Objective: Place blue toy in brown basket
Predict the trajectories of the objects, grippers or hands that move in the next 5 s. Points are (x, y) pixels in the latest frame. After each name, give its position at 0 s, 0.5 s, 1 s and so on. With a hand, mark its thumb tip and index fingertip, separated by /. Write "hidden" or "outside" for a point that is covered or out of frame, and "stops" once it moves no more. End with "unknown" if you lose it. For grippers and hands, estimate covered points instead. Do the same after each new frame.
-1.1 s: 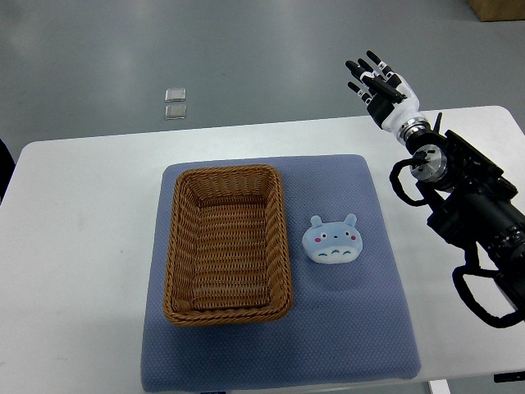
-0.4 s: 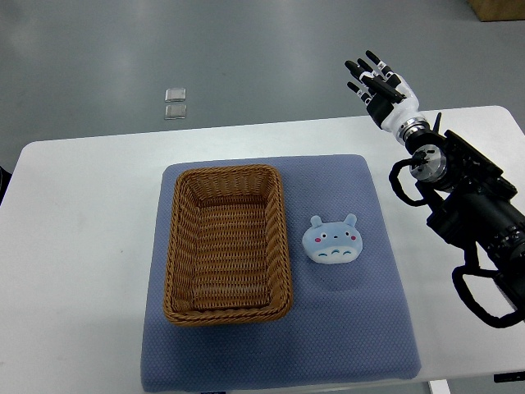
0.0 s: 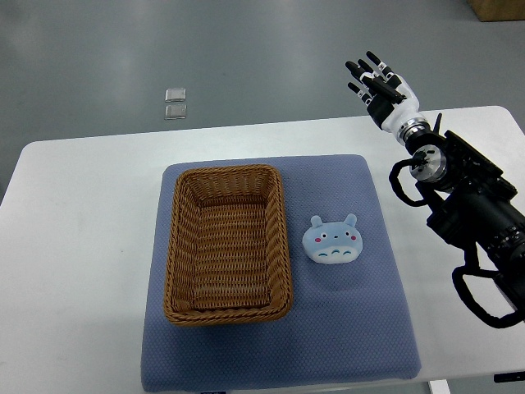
blue plush toy: (332, 241) (332, 241) (332, 241) (332, 241) (332, 241) (332, 241) (332, 241) (334, 248) (343, 243) (312, 212) (239, 180)
black and white robot hand: (362, 77)/(368, 53) (363, 76)/(369, 50) (383, 59)/(390, 23) (347, 114)/(344, 64) (353, 189)/(318, 142) (348, 217)/(297, 178) (342, 250)/(292, 216) (342, 261)/(303, 238) (338, 246)/(316, 231) (306, 213)/(287, 198) (233, 179)/(215, 161)

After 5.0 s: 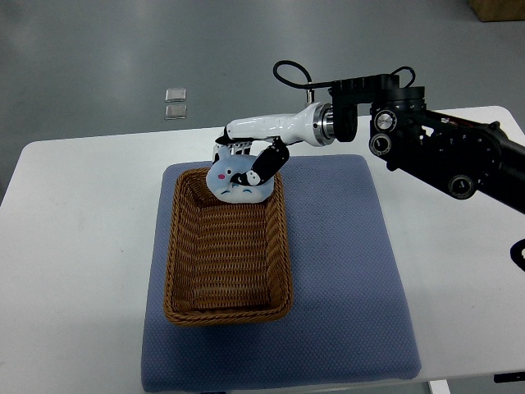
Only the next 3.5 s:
blue plush toy: (240, 180) (215, 214) (212, 220) stops
black and white robot hand: (234, 179)/(216, 161) (217, 219)/(189, 189) (228, 200)/(204, 156) (241, 151)/(233, 92) (293, 92)/(310, 52) (357, 86)/(374, 65) (372, 89)/(384, 69) (375, 91)/(383, 67)

